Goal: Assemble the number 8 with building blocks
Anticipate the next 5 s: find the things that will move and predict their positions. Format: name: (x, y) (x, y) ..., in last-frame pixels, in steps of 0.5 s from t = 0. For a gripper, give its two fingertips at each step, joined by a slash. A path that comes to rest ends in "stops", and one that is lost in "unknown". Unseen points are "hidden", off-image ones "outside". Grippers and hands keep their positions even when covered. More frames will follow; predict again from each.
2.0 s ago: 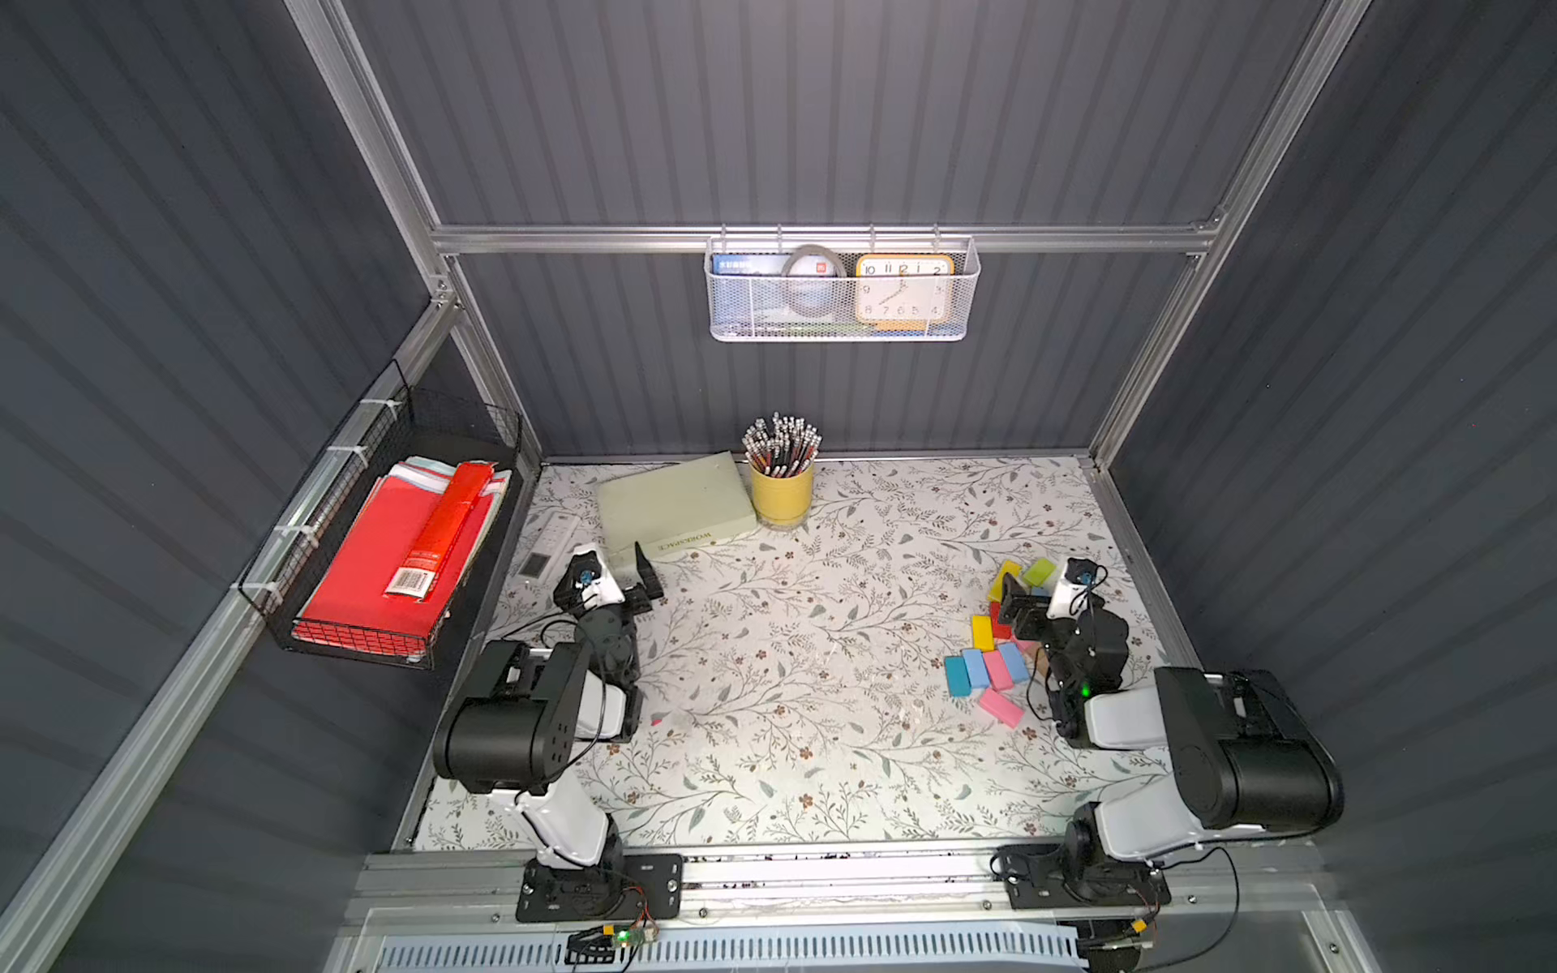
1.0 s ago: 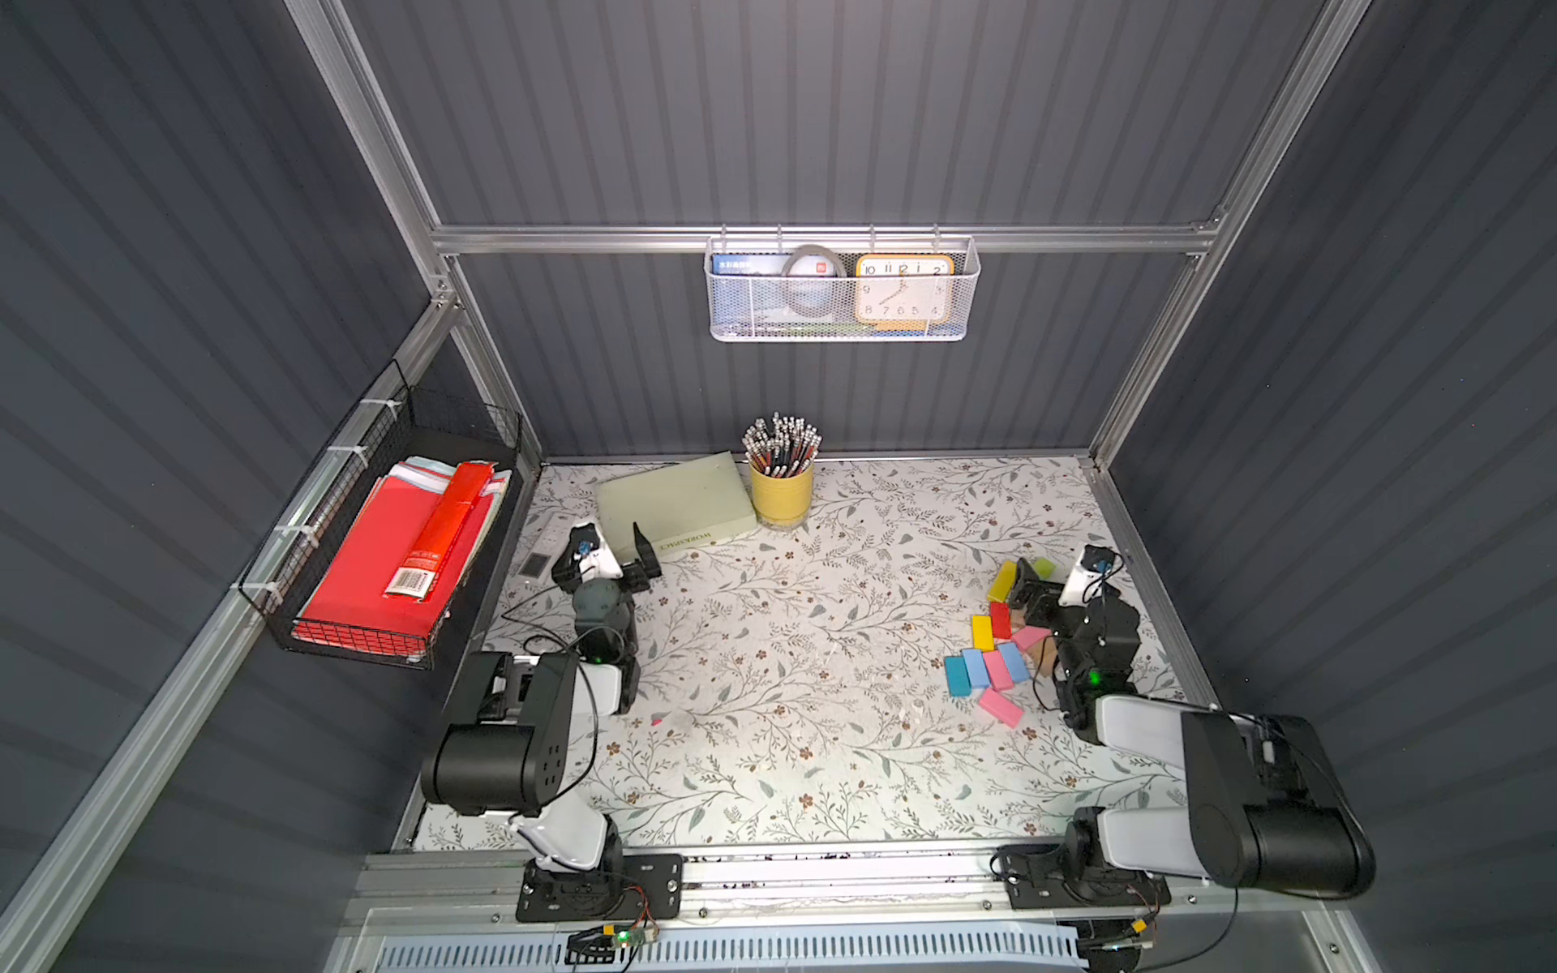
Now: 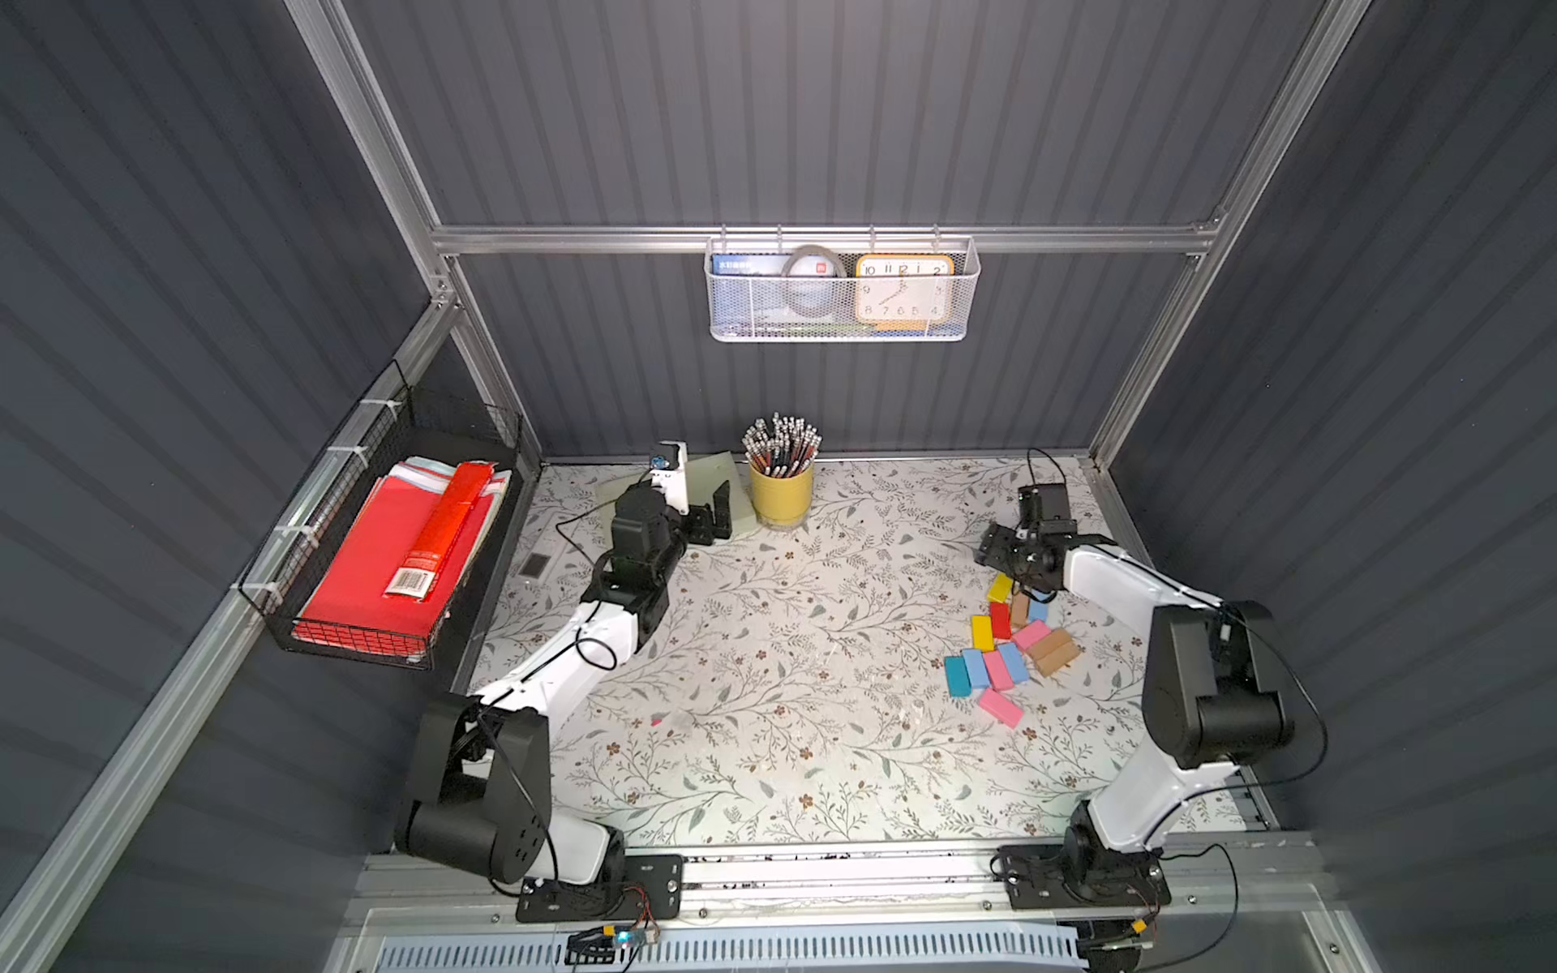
long yellow block: (1005, 581) (1005, 581) (1005, 581) hidden hidden (805, 540) (762, 598) stops
robot's left gripper: (669, 479)/(730, 485) (673, 471)/(734, 480) (676, 473)/(737, 483) (678, 473)/(739, 483) (678, 476)/(739, 486) (619, 488)/(680, 480) (599, 495)/(659, 480) stops
robot's right gripper: (984, 550)/(1024, 568) (983, 556)/(1013, 569) (986, 570)/(1013, 581) (987, 584)/(1010, 594) (973, 572)/(990, 576) (817, 557)/(827, 543) (773, 606)/(777, 589) (768, 626)/(769, 608) (763, 627)/(765, 593) (760, 623)/(763, 589) (756, 616)/(759, 584)

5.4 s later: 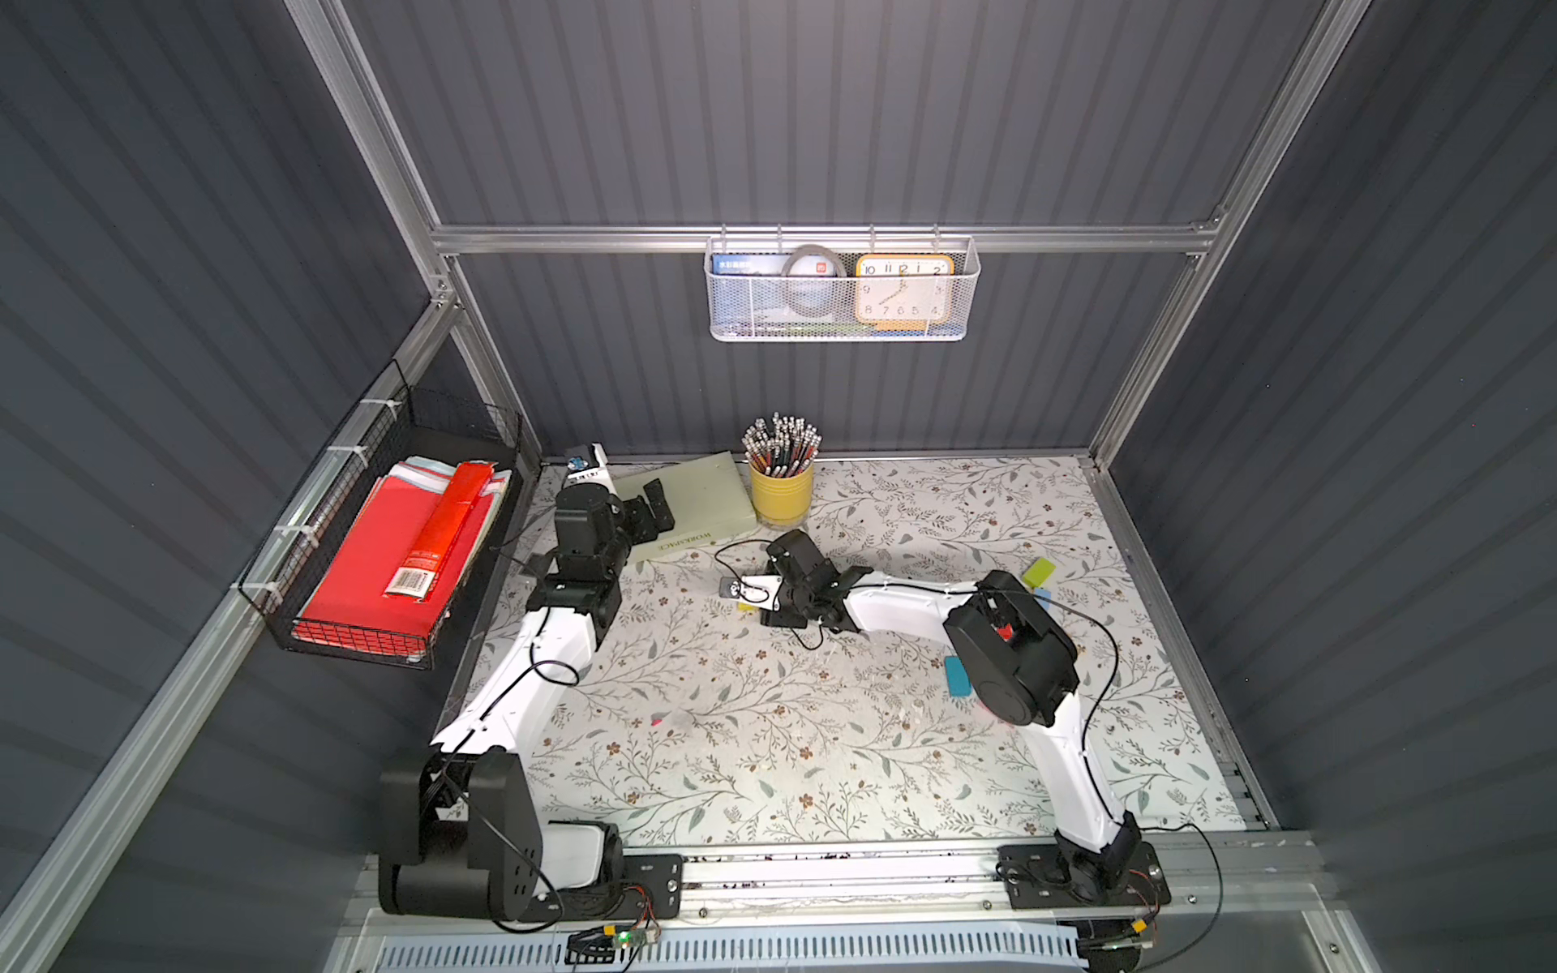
robot's left gripper: (600, 499)/(660, 483) (605, 496)/(664, 483) (711, 475)/(768, 482) (766, 495)/(821, 512) (761, 514)/(814, 536) (760, 522)/(812, 545) (742, 518)/(798, 536) (665, 504)/(726, 504) (633, 509)/(698, 502) stops
robot's right gripper: (761, 611)/(764, 578) (758, 594)/(773, 552) (900, 535)/(948, 532) (971, 608)/(1008, 617) (972, 631)/(1003, 638) (969, 635)/(991, 640) (945, 604)/(963, 608) (799, 620)/(818, 622) (742, 634)/(760, 634) stops

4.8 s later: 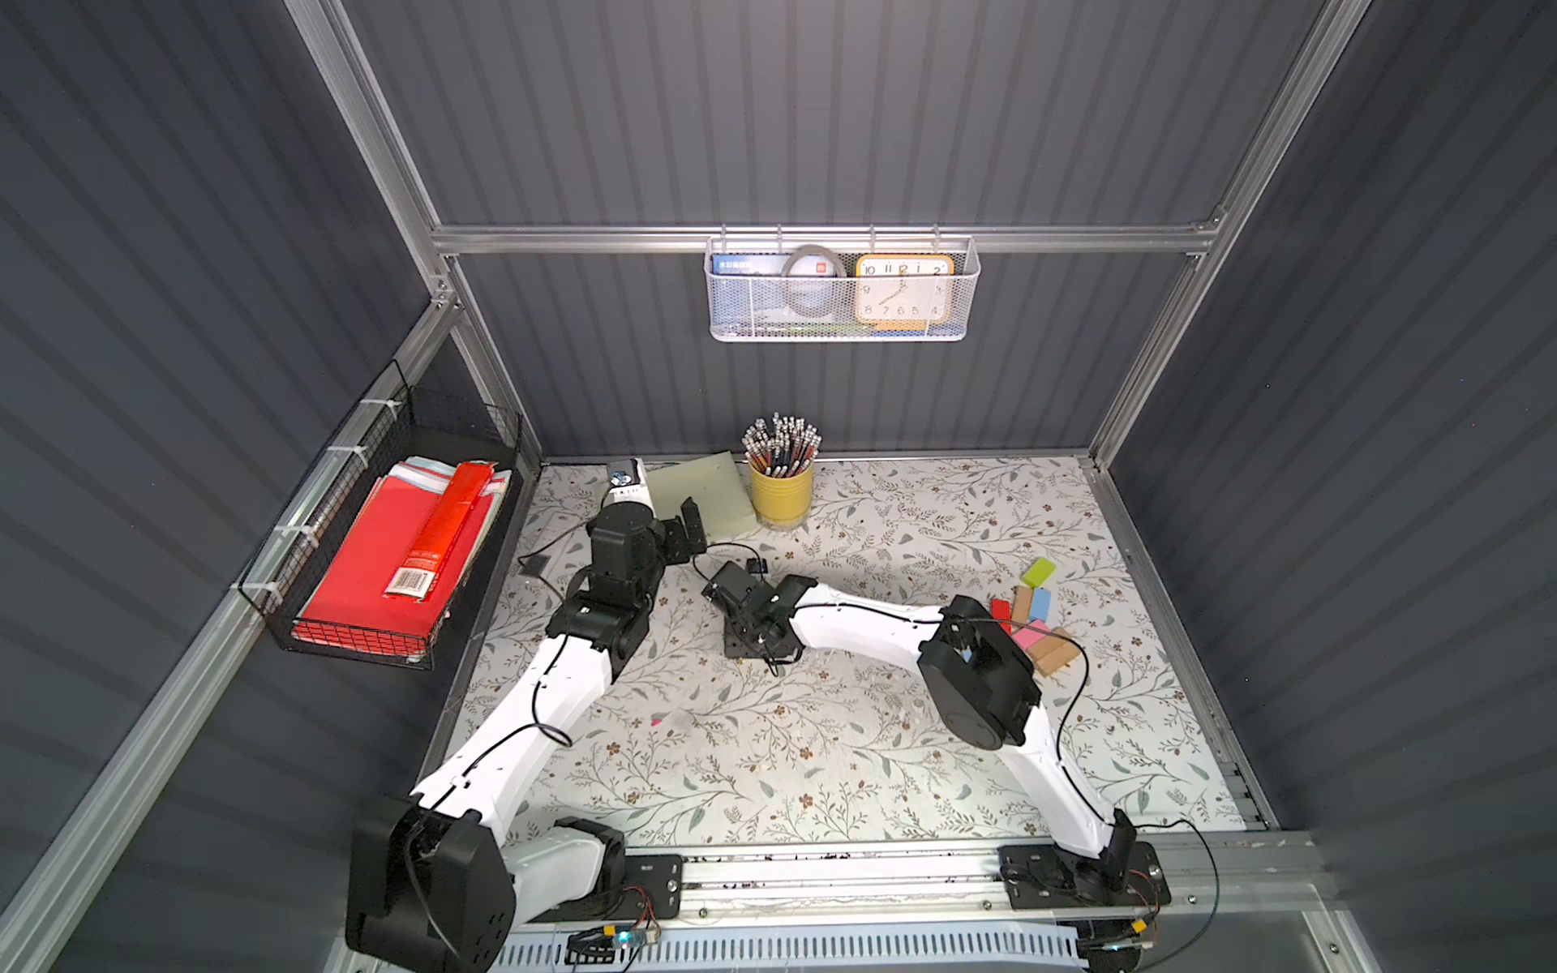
robot's left gripper: (627, 511)/(692, 502) (627, 511)/(692, 502) (627, 511)/(692, 502) (627, 511)/(692, 502) (627, 510)/(692, 501) (684, 512)/(746, 515) (755, 517)/(811, 536) (755, 530)/(810, 554) (754, 534)/(808, 558) (748, 533)/(803, 555) (691, 521)/(753, 528)
robot's right gripper: (733, 643)/(759, 643) (737, 639)/(755, 639) (735, 632)/(753, 633) (726, 630)/(756, 631) (753, 585)/(791, 589) (913, 595)/(955, 610) (949, 642)/(985, 655) (939, 673)/(973, 679) (942, 681)/(966, 684) (907, 662)/(926, 661) (810, 646)/(828, 644)

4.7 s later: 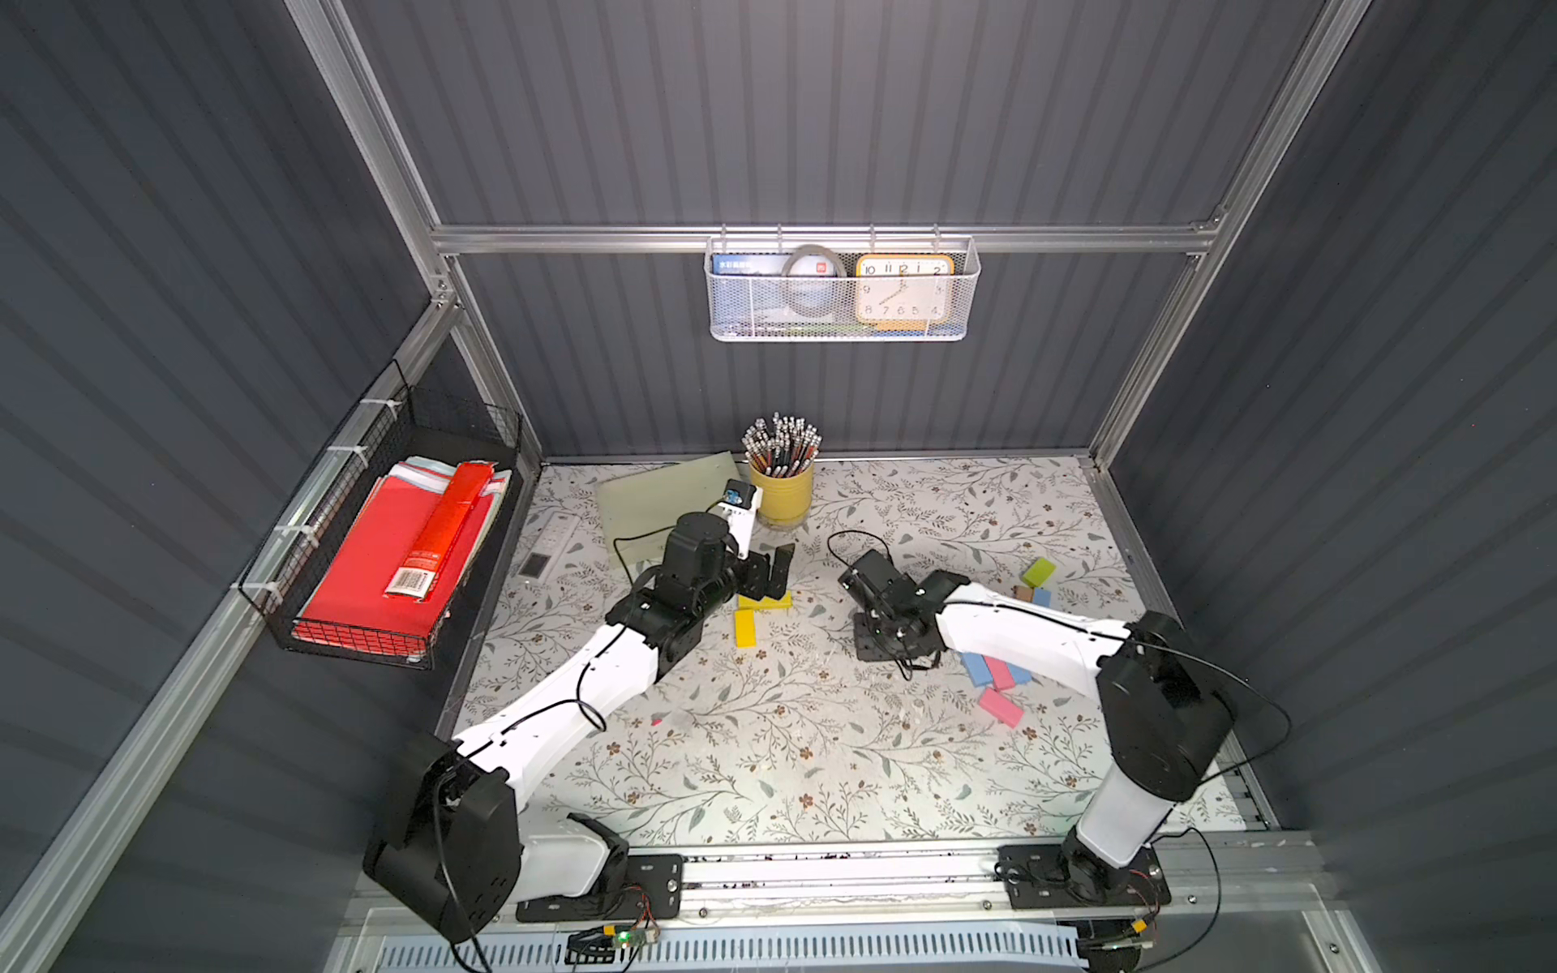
robot's left gripper: (734, 529)/(793, 548) (684, 521)/(747, 526) (682, 523)/(745, 528) (678, 522)/(741, 526) (677, 521)/(740, 525) (677, 521)/(740, 525) (677, 521)/(740, 525) (677, 521)/(740, 524) (680, 520)/(743, 524) (751, 522)/(808, 540) (868, 548)/(916, 585)
robot's right gripper: (867, 644)/(886, 643) (800, 650)/(819, 647) (788, 652)/(806, 650) (779, 640)/(796, 638) (774, 634)/(796, 632) (775, 634)/(794, 632) (775, 632)/(793, 630) (771, 630)/(794, 628) (778, 610)/(814, 608) (914, 602)/(952, 610) (988, 630)/(1027, 647)

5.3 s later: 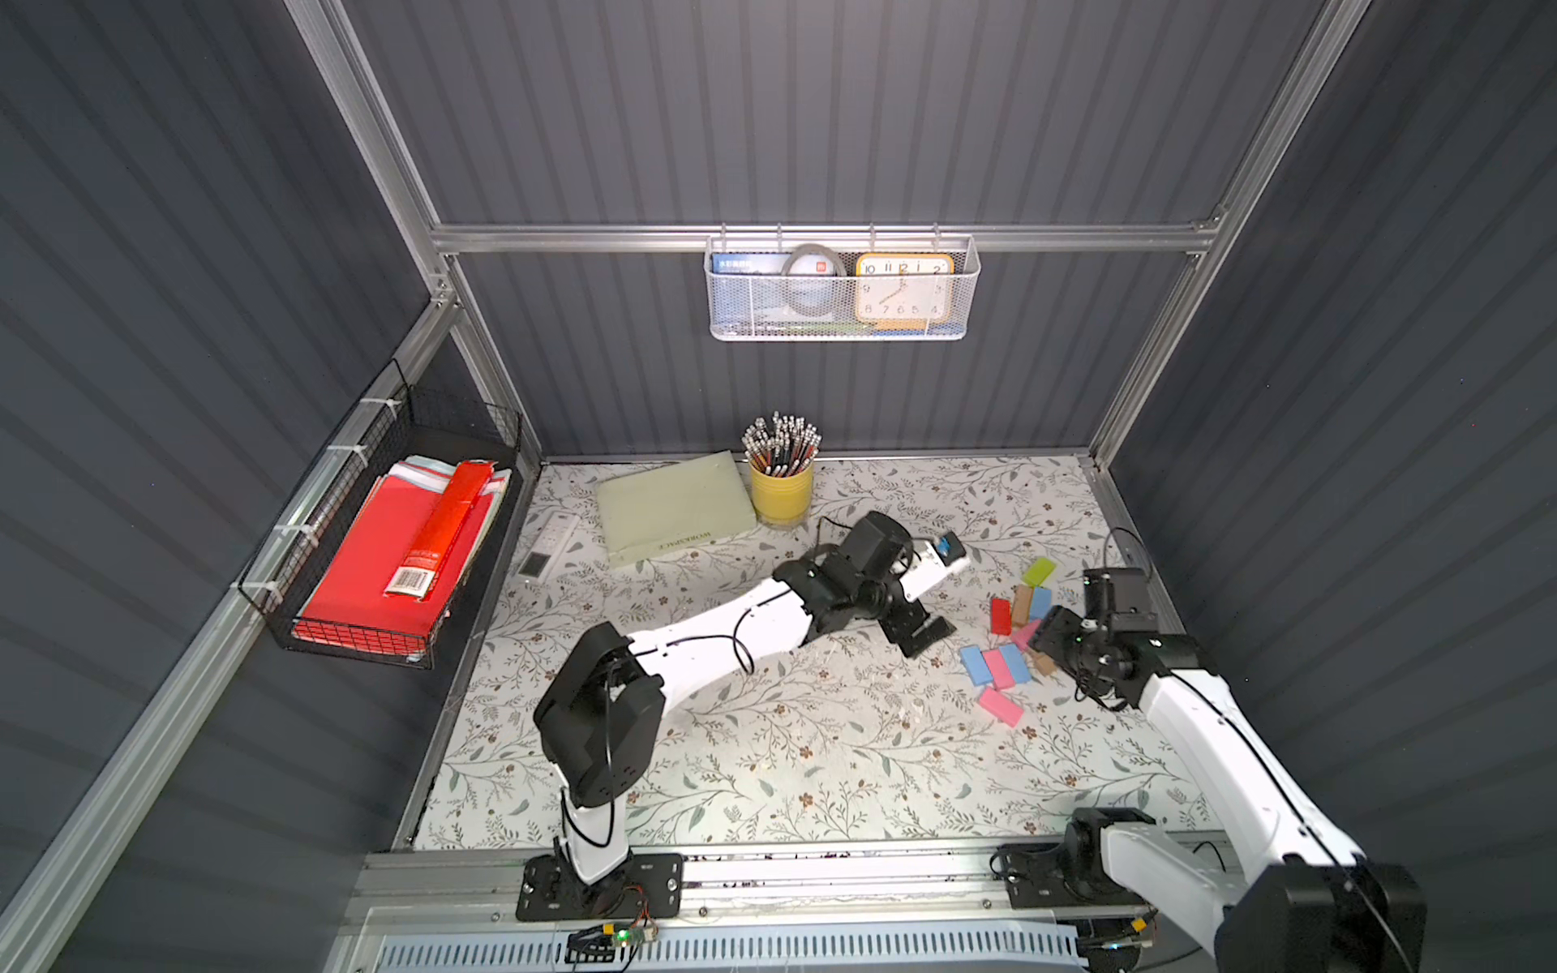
pink block: (1000, 708) (1000, 708) (1000, 708) (1000, 708) (1000, 708) (990, 710) (922, 701) (840, 688) (812, 688) stops
robot's left gripper: (923, 580)/(955, 635) (1016, 667)/(1021, 728) (1011, 676)/(1010, 731) (1010, 691)/(1009, 732) (1010, 699)/(1009, 727) (1001, 706)/(1001, 724) (916, 645)/(919, 664) (821, 666)/(826, 684) (815, 684)/(820, 700) (813, 653)/(833, 702) (730, 535)/(782, 568)
robot's right gripper: (1036, 634)/(1072, 661) (1095, 618)/(1122, 654) (1113, 622)/(1137, 659) (1104, 620)/(1127, 655) (1101, 619)/(1124, 654) (1098, 620)/(1120, 654) (1063, 614)/(1087, 644) (967, 591)/(997, 606) (937, 600)/(970, 609) (921, 600)/(958, 599) (844, 673)/(858, 628)

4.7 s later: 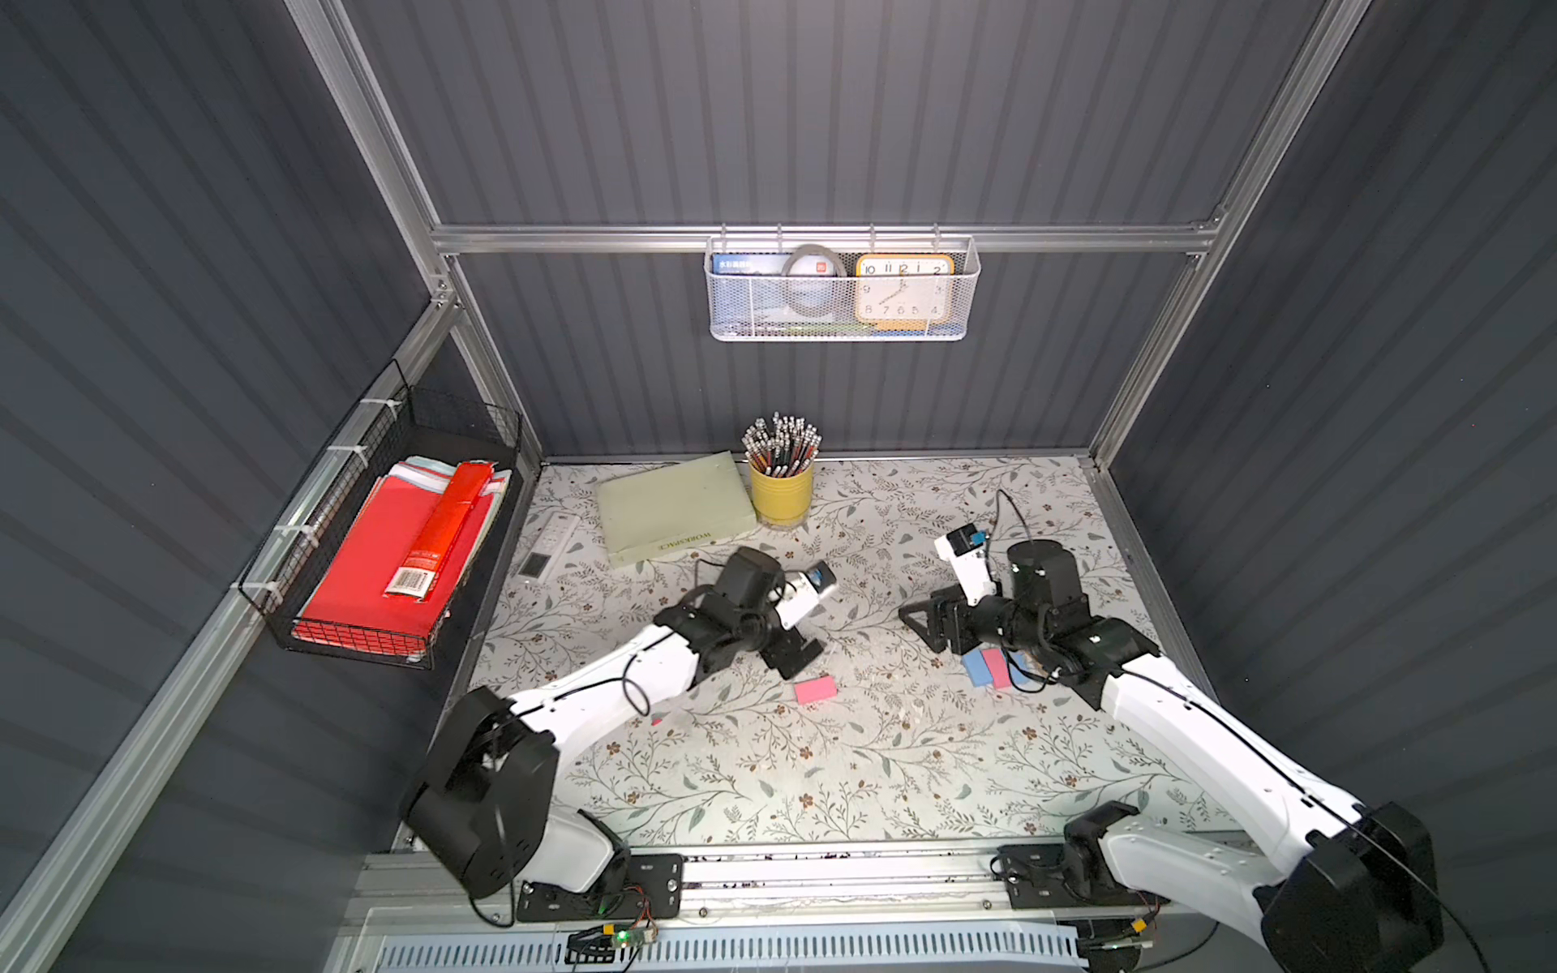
pink block: (815, 691) (815, 691) (814, 691) (811, 691) (808, 691) (780, 673) (767, 665) (766, 660) stops
robot's left gripper: (789, 596)/(823, 646) (700, 529)/(757, 551) (664, 527)/(728, 539) stops
robot's right gripper: (900, 615)/(930, 599) (811, 682)/(814, 641) (820, 701)/(817, 666) (817, 712)/(813, 678) (808, 699)/(806, 682) (771, 677)/(769, 660) (768, 677)/(764, 652) (765, 670)/(761, 646) (763, 665)/(760, 641) (761, 667)/(757, 634) (811, 610)/(833, 573)

